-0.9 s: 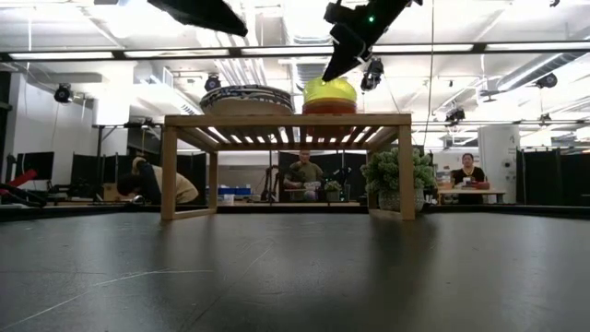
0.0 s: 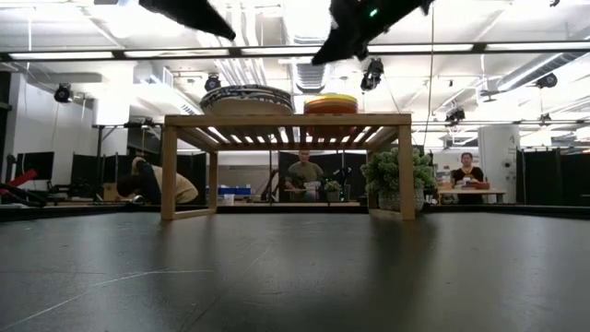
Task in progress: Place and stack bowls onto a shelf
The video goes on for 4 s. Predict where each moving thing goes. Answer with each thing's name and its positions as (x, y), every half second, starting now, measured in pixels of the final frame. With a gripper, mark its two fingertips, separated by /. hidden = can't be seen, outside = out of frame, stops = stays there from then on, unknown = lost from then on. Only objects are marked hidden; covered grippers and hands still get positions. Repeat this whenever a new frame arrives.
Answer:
left gripper: (235, 36)/(232, 39) (191, 49)/(190, 53) (162, 48)/(161, 52) (148, 60)/(146, 63) (148, 83)/(147, 86) (151, 94)/(149, 97) stops
right gripper: (312, 62)/(315, 65) (400, 45)/(402, 50) (459, 34)/(461, 39) (478, 52)/(479, 56) (473, 71)/(475, 75) stops

